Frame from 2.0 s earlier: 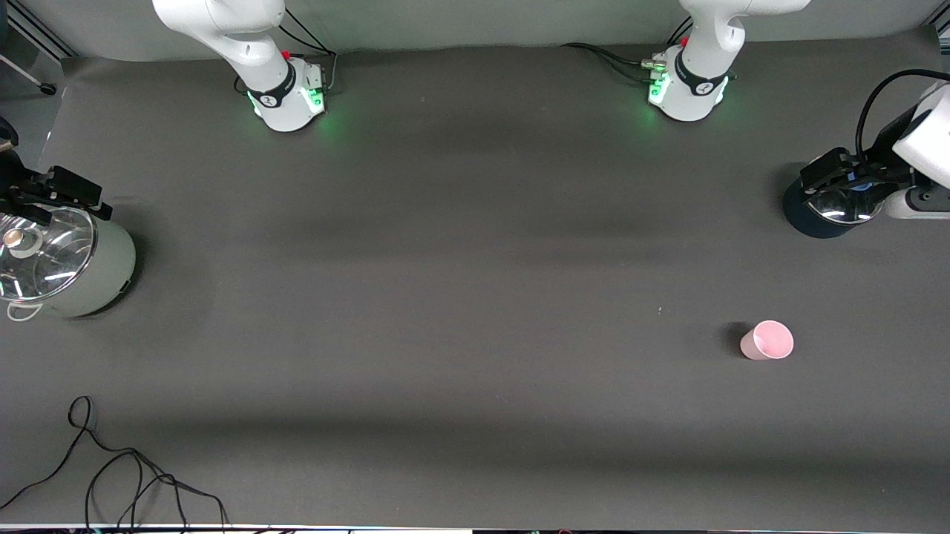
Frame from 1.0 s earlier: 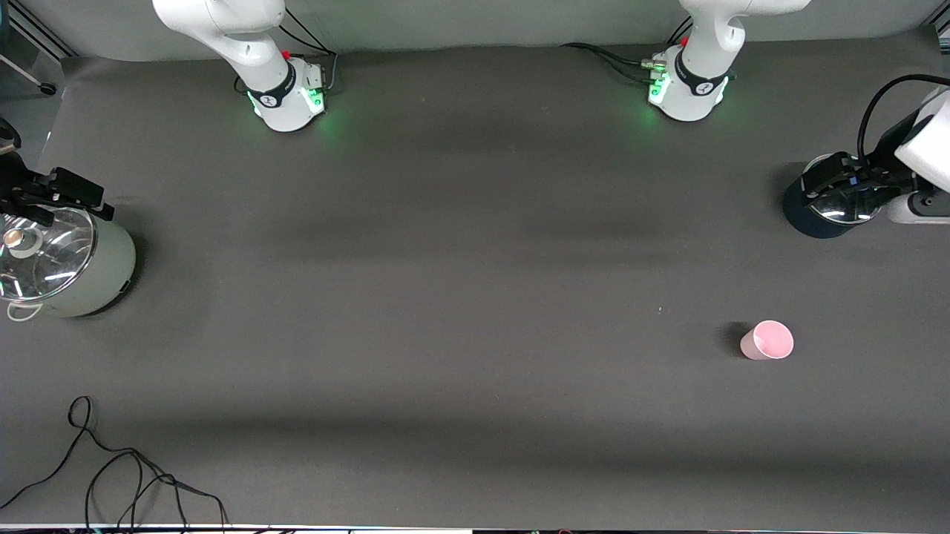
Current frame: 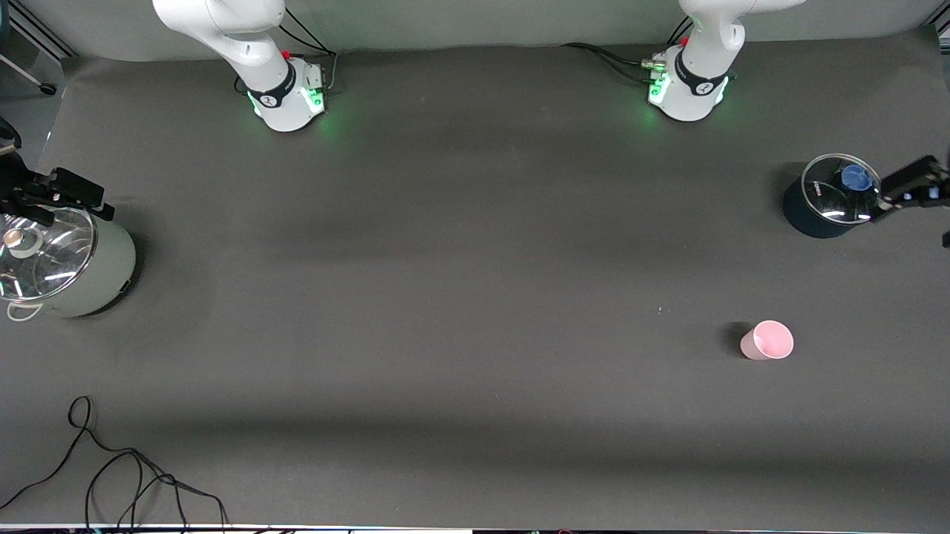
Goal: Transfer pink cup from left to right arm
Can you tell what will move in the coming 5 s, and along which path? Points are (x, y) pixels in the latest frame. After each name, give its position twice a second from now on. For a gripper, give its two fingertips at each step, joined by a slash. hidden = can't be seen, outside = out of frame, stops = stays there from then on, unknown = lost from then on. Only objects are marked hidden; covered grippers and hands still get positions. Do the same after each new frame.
robot's left gripper: (874, 219)/(942, 243) (889, 279)/(931, 322) (846, 308)/(868, 353) (821, 310)/(839, 351) (793, 308)/(810, 347) (781, 307)/(798, 345) (765, 312)/(781, 350) (753, 316)/(768, 354) (748, 322)/(764, 361) (743, 330)/(756, 359) (746, 335)/(758, 361)

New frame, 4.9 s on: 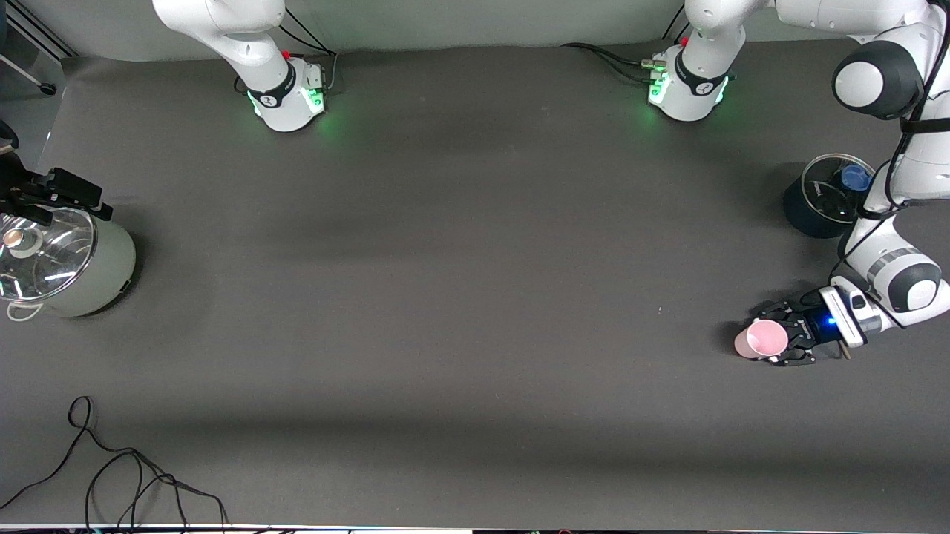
pink cup: (762, 338) (777, 356) (740, 375) (682, 368) (585, 297) (522, 263) (483, 244) (486, 249) (488, 254) stops
robot's left gripper: (744, 333)/(756, 359) (756, 346)/(767, 375) (747, 364)/(762, 399) (656, 362)/(676, 399) (562, 282)/(581, 317) (496, 242)/(514, 275) (475, 240)/(494, 273) (477, 244)/(497, 277) stops
robot's right gripper: (52, 220)/(108, 215) (49, 219)/(104, 215) (52, 220)/(107, 216) (52, 220)/(107, 216) (52, 220)/(107, 216) (66, 219)/(116, 219) (153, 212)/(191, 233) (256, 204)/(282, 240) (372, 210)/(393, 252) (437, 200)/(468, 237) (453, 215)/(484, 250)

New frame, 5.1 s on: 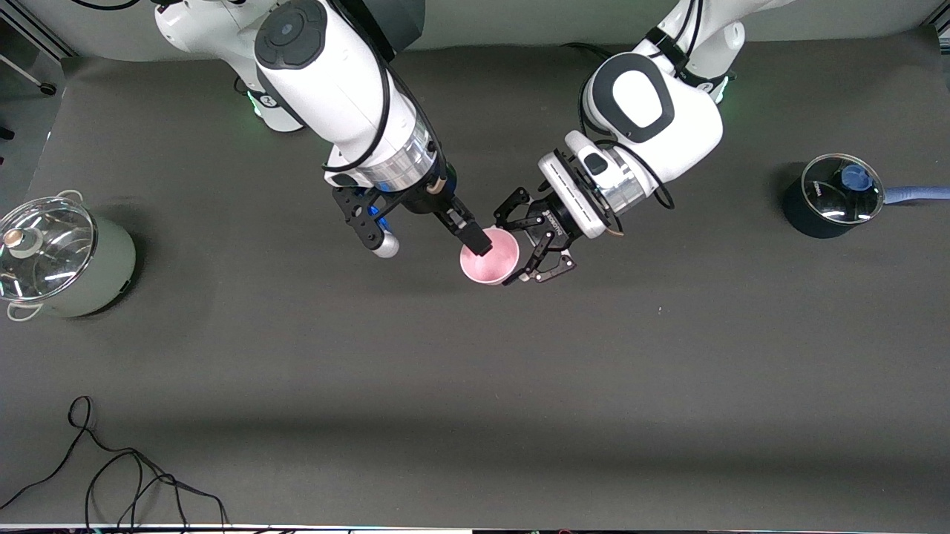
pink cup: (490, 255) (487, 254) (485, 254) (484, 256) (467, 268) (418, 285) (320, 285) (254, 290) (249, 302) (264, 312) (273, 322)
robot's left gripper: (480, 249)/(501, 282) (477, 247)/(498, 280) (478, 248)/(498, 280) (480, 241)/(509, 288) (491, 256)/(523, 302) (556, 306)/(591, 349) (616, 308)/(644, 354) (697, 270)/(711, 316) (770, 243)/(787, 286) (814, 235)/(853, 272) (829, 210)/(890, 234)
robot's right gripper: (456, 217)/(485, 251) (471, 234)/(479, 243) (473, 237)/(476, 241) (473, 239)/(475, 241) (462, 248)/(464, 250) (408, 270)/(409, 272) (290, 273)/(292, 275) (220, 279)/(222, 280) (228, 299)/(230, 300) (248, 306)/(250, 306) (256, 317)/(258, 318)

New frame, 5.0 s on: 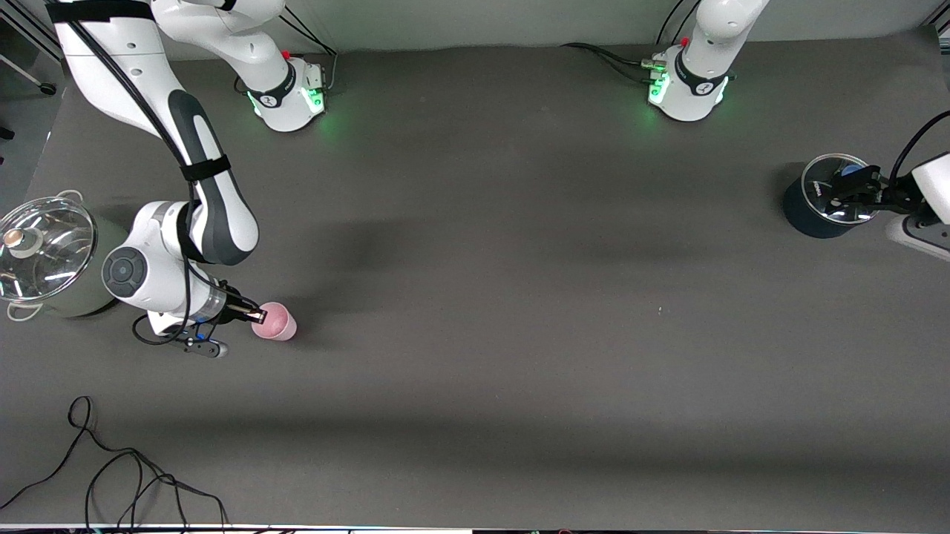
robot's left gripper: (830, 210)/(891, 232) (836, 209)/(904, 219) (834, 217)/(905, 225) (829, 221)/(898, 226) (807, 216)/(876, 223) (811, 215)/(879, 221) (809, 215)/(877, 221) stops
robot's right gripper: (257, 317)/(258, 318) (254, 318)/(257, 319) (236, 316)/(262, 323) (200, 311)/(236, 318) (137, 270)/(185, 277) (81, 224)/(138, 232) (59, 211)/(118, 221) (63, 211)/(122, 221) (56, 207)/(114, 217) (45, 191)/(103, 194) (57, 186)/(115, 186)

